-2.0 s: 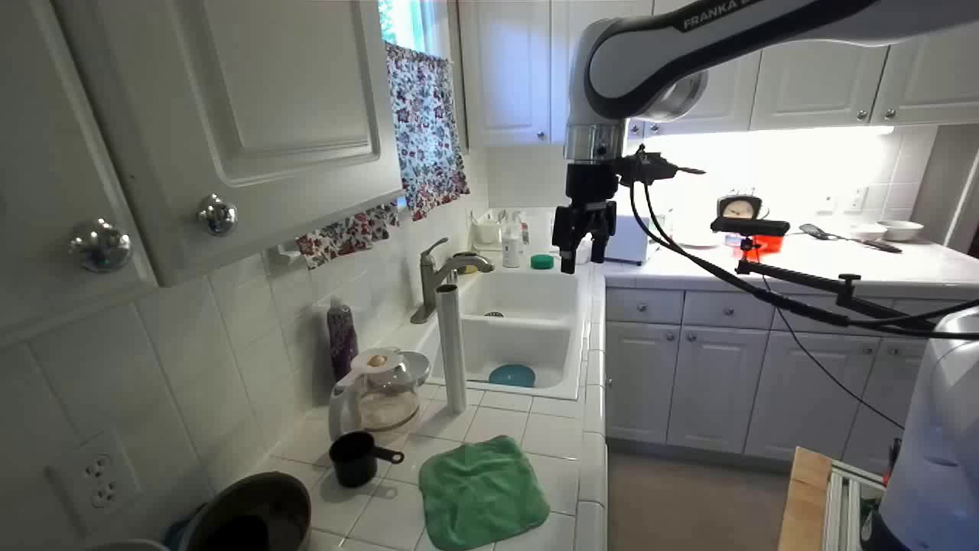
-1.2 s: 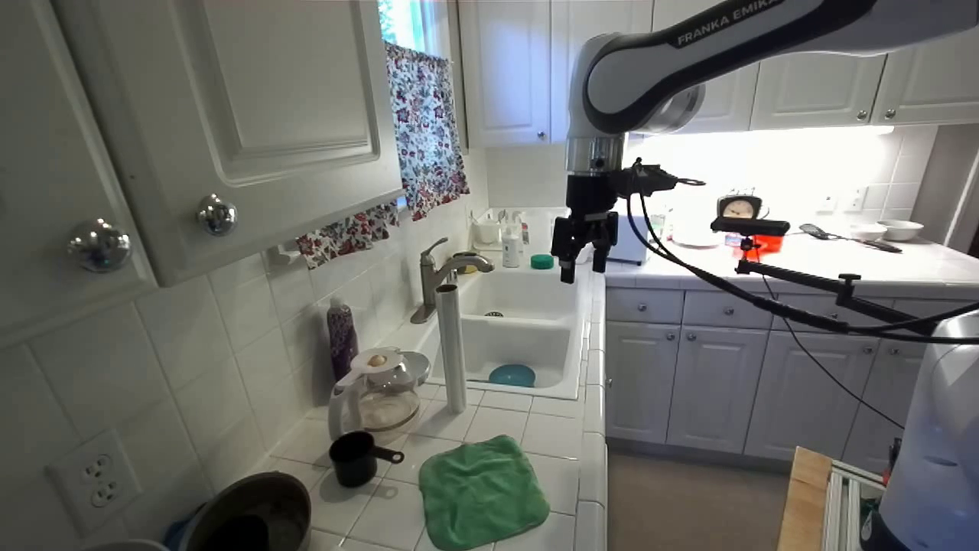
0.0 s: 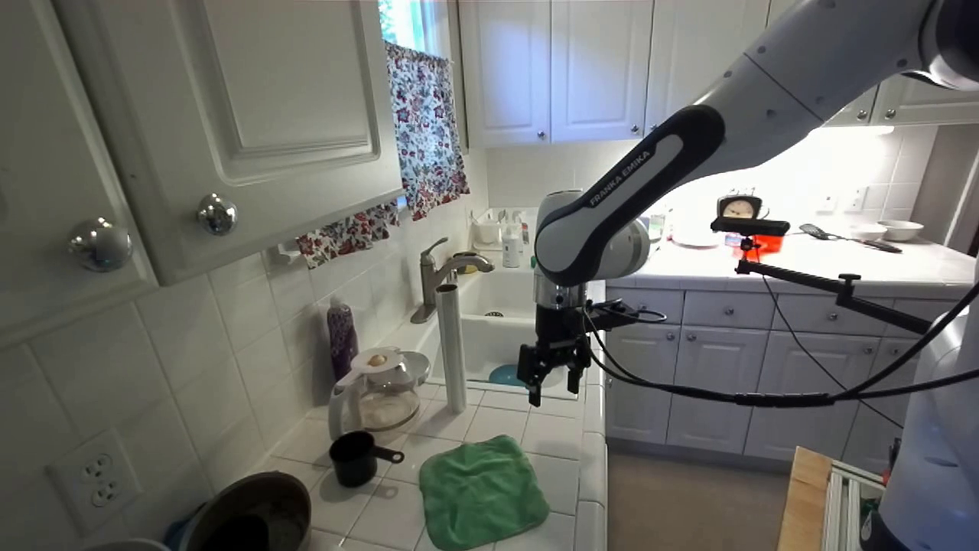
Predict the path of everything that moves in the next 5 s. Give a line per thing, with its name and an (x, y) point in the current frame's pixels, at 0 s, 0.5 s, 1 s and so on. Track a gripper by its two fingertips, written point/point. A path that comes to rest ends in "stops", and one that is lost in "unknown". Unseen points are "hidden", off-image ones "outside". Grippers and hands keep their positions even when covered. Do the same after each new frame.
gripper: (572, 392)/(537, 404) (567, 403)/(532, 416) (542, 428)/(508, 443) (520, 439)/(483, 454) (521, 438)/(480, 445) (529, 439)/(490, 449) (523, 442)/(500, 448) (509, 445)/(507, 445) (496, 439)/(495, 440) (472, 434)/(470, 434) (447, 443)/(445, 444)

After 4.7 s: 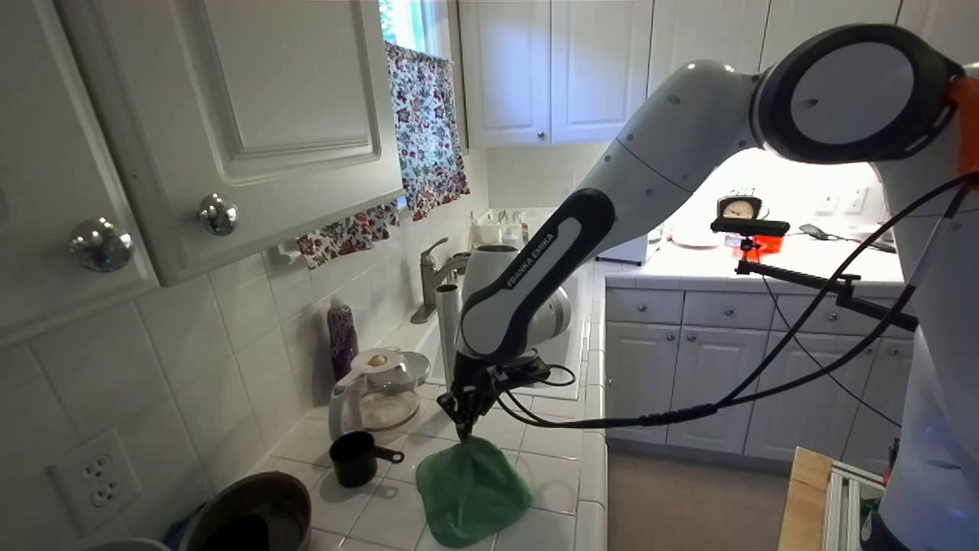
gripper: (465, 435)/(463, 435) (439, 450)/(437, 451) (425, 470)/(421, 472) (432, 459)/(408, 471) (461, 431)/(423, 445) (470, 432)/(436, 445) (464, 443)/(450, 449) (454, 450)/(453, 450) (435, 459)/(433, 459) (430, 471)/(428, 471) (438, 462)/(417, 473)

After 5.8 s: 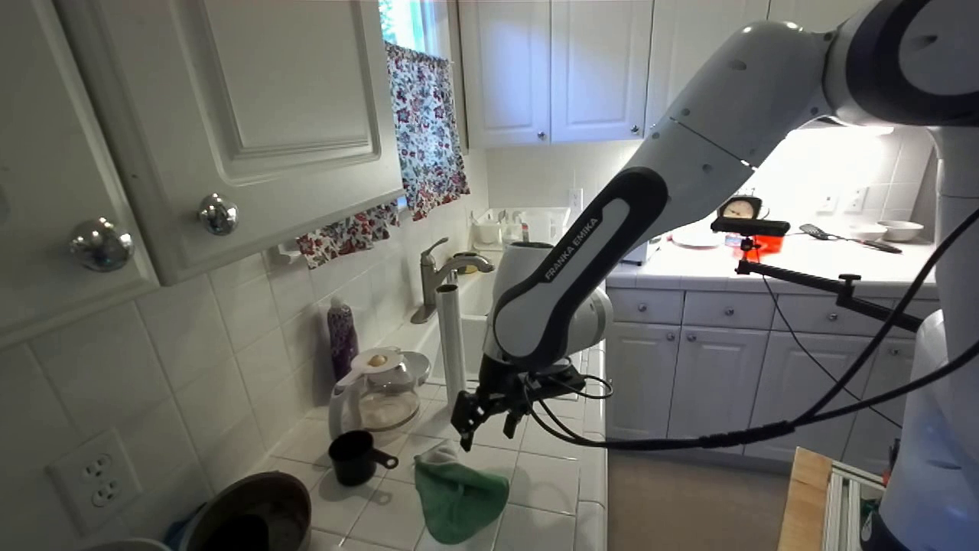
gripper: (506, 435)/(467, 447) (541, 447)/(506, 465) (530, 446)/(495, 463) (503, 467)/(480, 475) (493, 475)/(482, 478) (509, 474)/(477, 482) (509, 481)/(485, 488) (499, 484)/(496, 485) (484, 486)/(482, 487) (453, 486)/(451, 487) (444, 509)/(443, 511)

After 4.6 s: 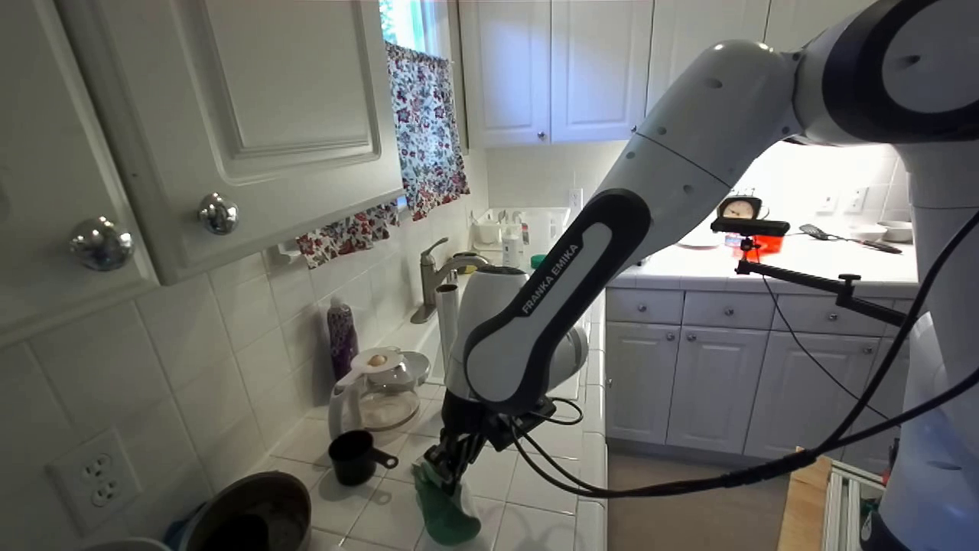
green and white cloth: (445, 499) (445, 499) (445, 500) (445, 500) (445, 500) (445, 500) (444, 501) (440, 503) (433, 507) (429, 510) (423, 511)
gripper: (450, 490)/(448, 491) (445, 513)/(443, 515) (451, 507)/(433, 521) (452, 473)/(421, 494) (445, 481)/(433, 489) (448, 490)/(447, 491) (452, 503)/(452, 504) (446, 509)/(445, 509) (435, 513)/(435, 513) (422, 518)/(422, 518) (405, 521)/(404, 521)

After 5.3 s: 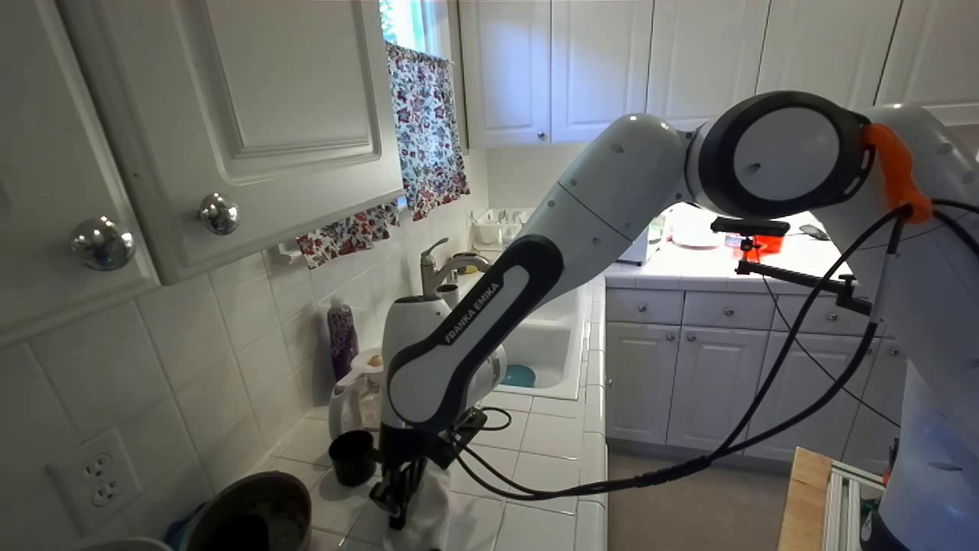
green and white cloth: (419, 511) (433, 504) (455, 484) (473, 465) stops
gripper: (398, 523)/(398, 524) (434, 494)/(434, 494) (476, 460)/(475, 460) (497, 461)/(497, 461) (497, 429)/(496, 429) (499, 398)/(499, 398) (492, 412)/(480, 415) (488, 412)/(454, 409) (502, 403)/(459, 397) (495, 397)/(452, 388) (485, 413)/(447, 406)

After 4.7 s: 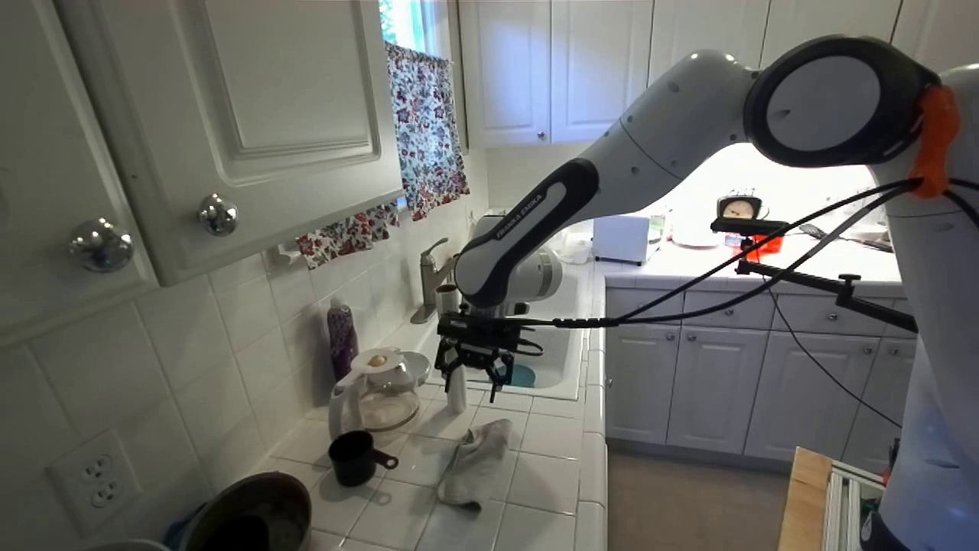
green and white cloth: (474, 464) (474, 464) (474, 464) (474, 464) (474, 464) (473, 463) (467, 462) (462, 459) stops
gripper: (491, 399)/(450, 390) (485, 419)/(447, 412) (481, 429)/(454, 423) (485, 429)/(444, 422) (477, 431)/(444, 428) (474, 433)/(446, 431) (461, 432)/(456, 432) (456, 430)/(455, 430) (438, 412)/(437, 412) (447, 416)/(436, 415) (466, 432)/(429, 429)

